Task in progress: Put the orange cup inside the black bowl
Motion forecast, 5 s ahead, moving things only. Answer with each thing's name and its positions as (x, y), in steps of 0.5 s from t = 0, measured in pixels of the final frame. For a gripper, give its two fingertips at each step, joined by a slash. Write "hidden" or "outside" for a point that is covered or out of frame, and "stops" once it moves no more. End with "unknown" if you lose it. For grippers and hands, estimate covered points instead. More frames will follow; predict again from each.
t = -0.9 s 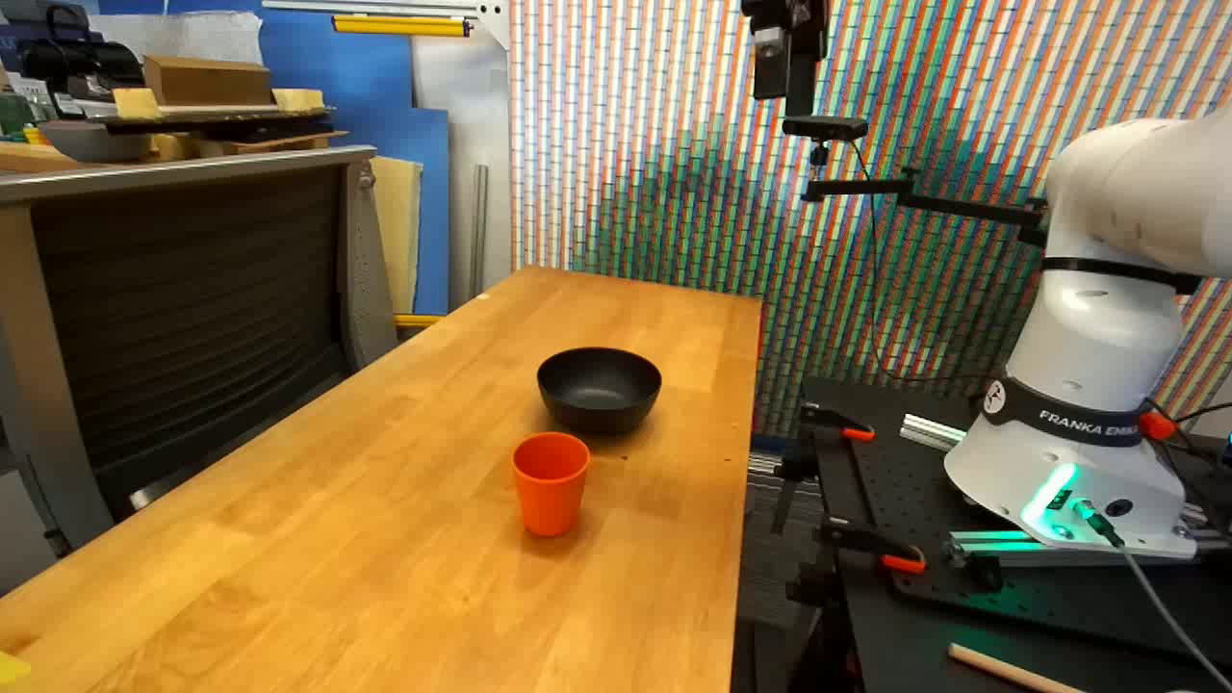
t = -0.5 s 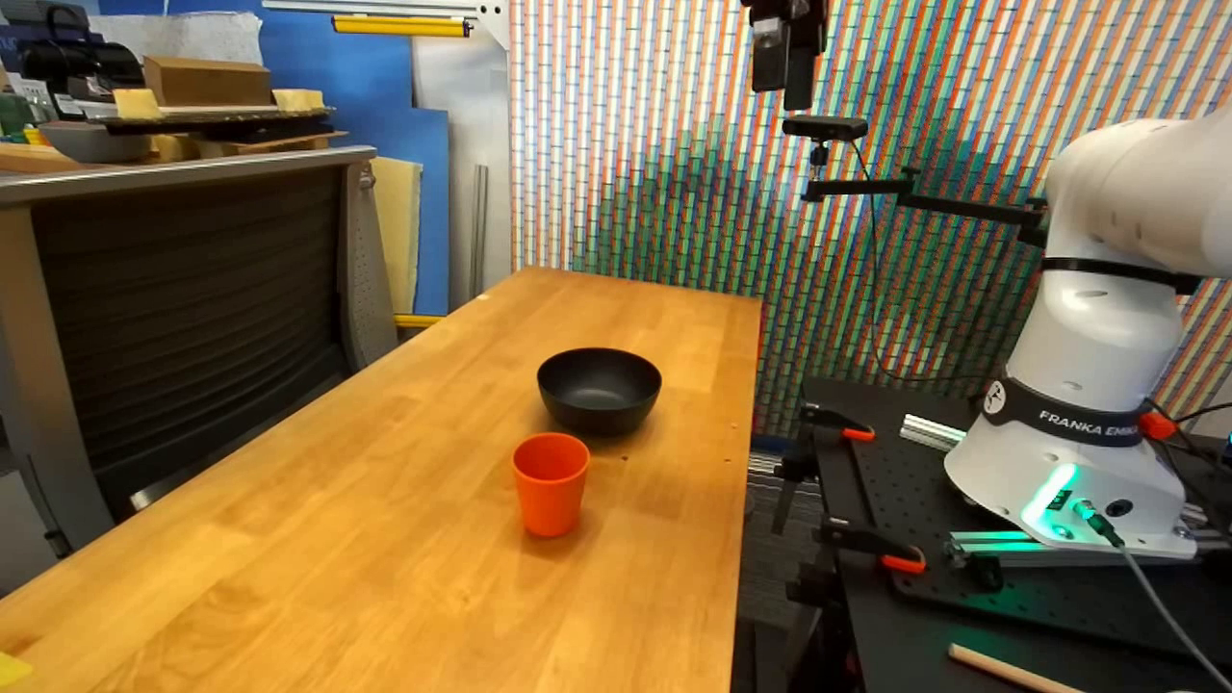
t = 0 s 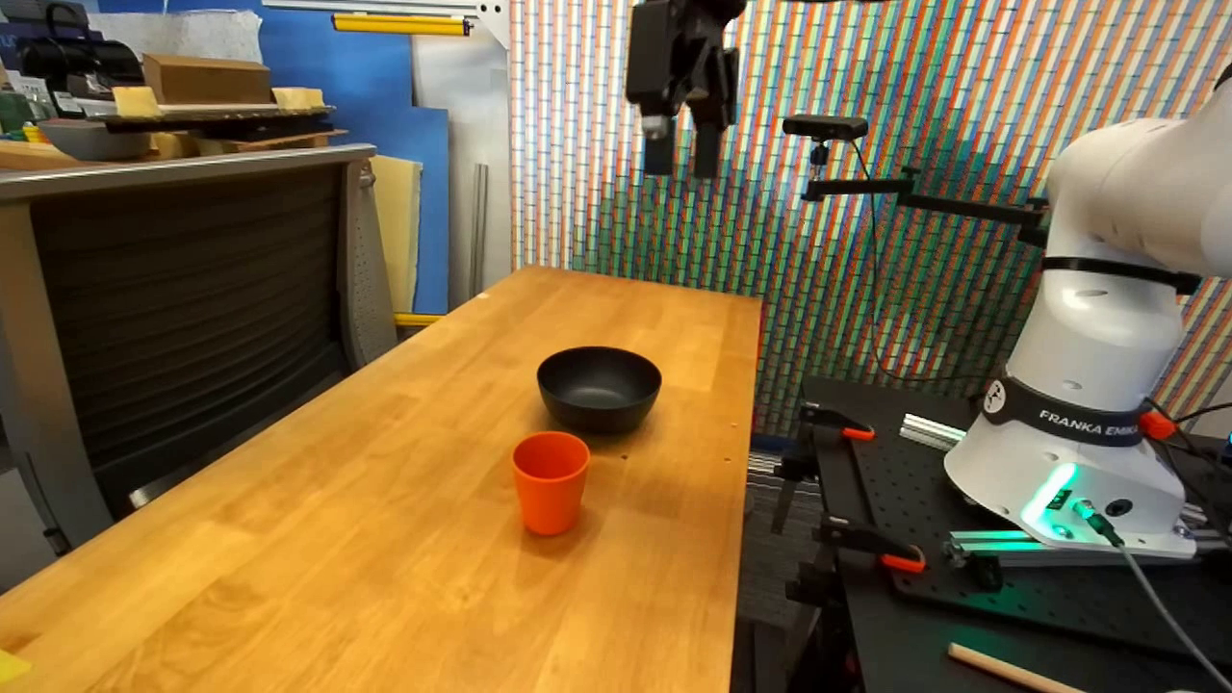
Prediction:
orange cup: (551, 483) (551, 483) (551, 483) (551, 483) (557, 486) (568, 490) (573, 462) (580, 391) (591, 340) (613, 342) (608, 376)
gripper: (704, 178)/(661, 177) (622, 289)/(570, 309) (610, 375)/(561, 411) (619, 414)/(572, 456) (624, 432)/(586, 468) (612, 461)/(592, 480) (594, 465)/(590, 468) (605, 385)/(602, 387) (621, 319)/(617, 320) (642, 333)/(639, 334) (638, 375)/(635, 376)

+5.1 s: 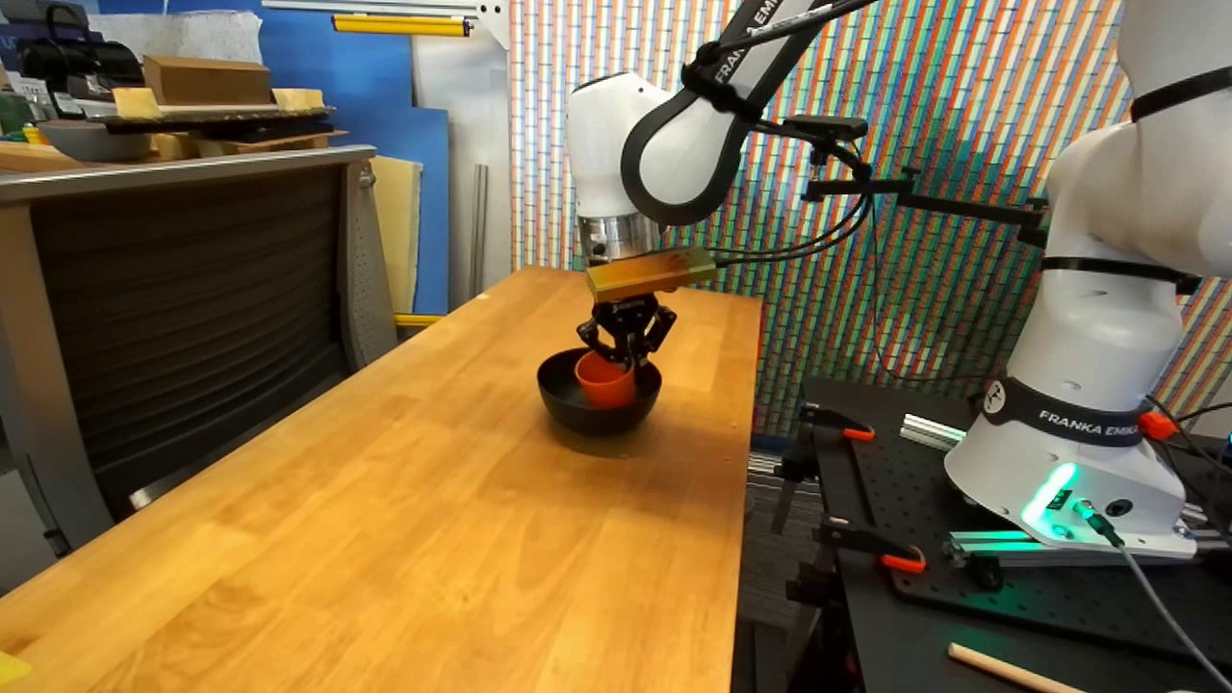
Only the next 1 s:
gripper: (634, 383)/(631, 383) (635, 379)/(601, 388) (676, 305)/(614, 325)

